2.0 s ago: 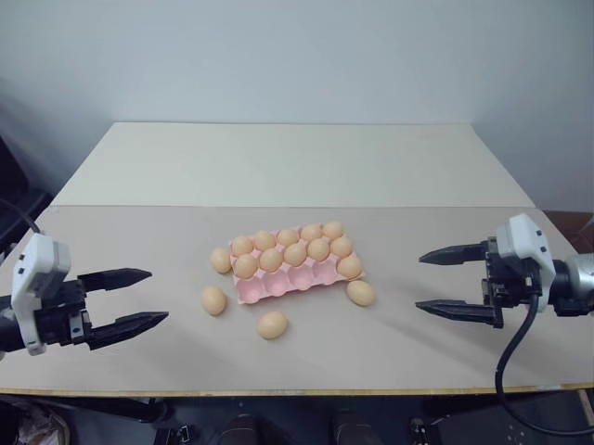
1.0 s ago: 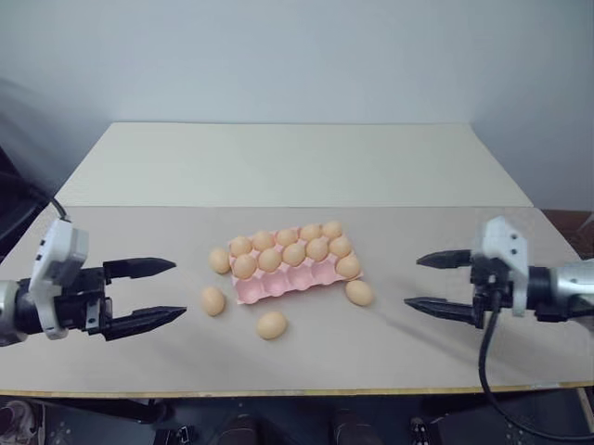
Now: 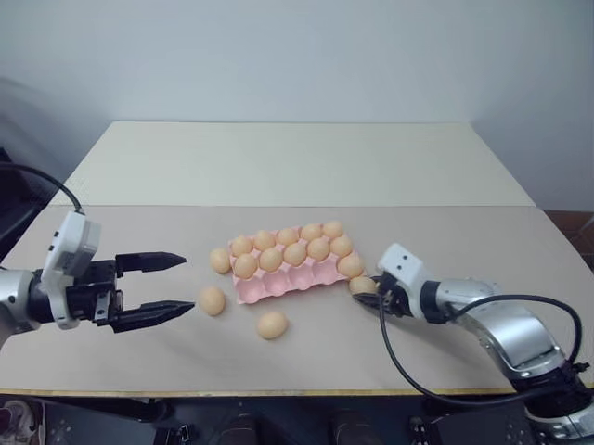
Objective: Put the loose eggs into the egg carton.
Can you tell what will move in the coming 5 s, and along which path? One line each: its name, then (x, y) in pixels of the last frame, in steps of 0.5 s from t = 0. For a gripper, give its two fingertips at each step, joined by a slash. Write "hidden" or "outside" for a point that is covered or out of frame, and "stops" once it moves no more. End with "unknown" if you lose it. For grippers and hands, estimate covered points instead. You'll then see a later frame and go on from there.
brown egg: (363, 288) (341, 256) (324, 270) (323, 270) (321, 270) (324, 270) (329, 271) stops
left gripper: (187, 260)/(195, 304) (186, 255)/(195, 299) (185, 257)/(194, 300) (175, 256)/(186, 298) (165, 255)/(177, 295) (210, 270)/(213, 315) (285, 298)/(273, 348) (297, 303)/(278, 344) (306, 275)/(297, 308) (302, 257)/(290, 293) (280, 299)/(253, 341)
right gripper: (364, 278)/(352, 296) (342, 245)/(329, 263) (332, 248)/(316, 278) (372, 250)/(359, 286) (412, 252)/(402, 293) stops

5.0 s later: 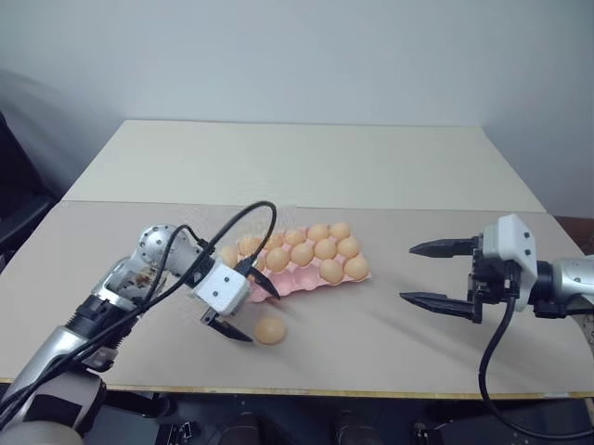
brown egg: (270, 330) (270, 330) (269, 327) (294, 267) (305, 272) (303, 275) (301, 274) (301, 274) (301, 274) (304, 274) (307, 275)
brown egg: hidden hidden hidden (219, 299) (219, 299) (217, 299) (215, 299) (215, 299) (215, 299) (217, 294) (232, 267)
left gripper: (280, 299)/(253, 341) (282, 311)/(258, 343) (283, 319)/(266, 342) (306, 255)/(300, 284) (317, 253)/(311, 287) (309, 237)/(304, 280) (193, 230)/(200, 273) (161, 265)/(177, 307) (205, 273)/(216, 313) (226, 277)/(232, 305) (245, 253)/(250, 277)
right gripper: (408, 250)/(399, 294) (409, 251)/(399, 295) (410, 252)/(400, 296) (410, 249)/(400, 294) (411, 250)/(399, 294) (411, 249)/(399, 294) (414, 247)/(402, 289) (414, 245)/(404, 287) (414, 242)/(403, 286) (421, 242)/(408, 286) (422, 240)/(409, 285)

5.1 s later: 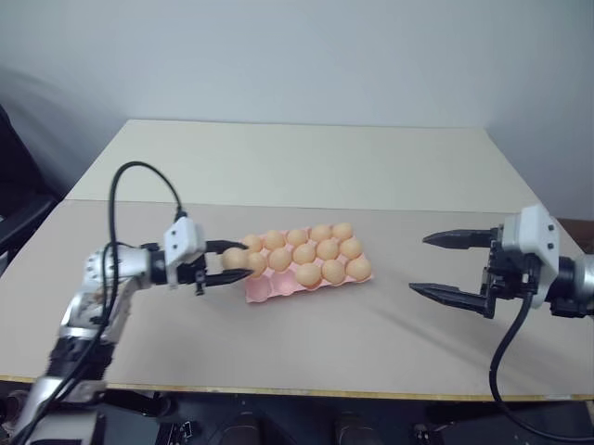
brown egg: (236, 261) (266, 266) (273, 276) (278, 284) (279, 284) (283, 284) (283, 284) (284, 284) (286, 283) (283, 284) (281, 284)
brown egg: hidden (229, 259) (226, 260) (223, 260) (225, 259) (228, 259) (228, 259) (226, 256) (228, 254) (256, 280) (255, 288)
left gripper: (249, 247)/(254, 271) (244, 238)/(253, 266) (207, 230)/(220, 263) (172, 227)/(190, 264) (161, 240)/(182, 276) (203, 236)/(219, 268) (232, 243)/(240, 273) (231, 245)/(238, 269) (237, 243)/(241, 269) (265, 259)/(264, 295) (222, 246)/(230, 285)

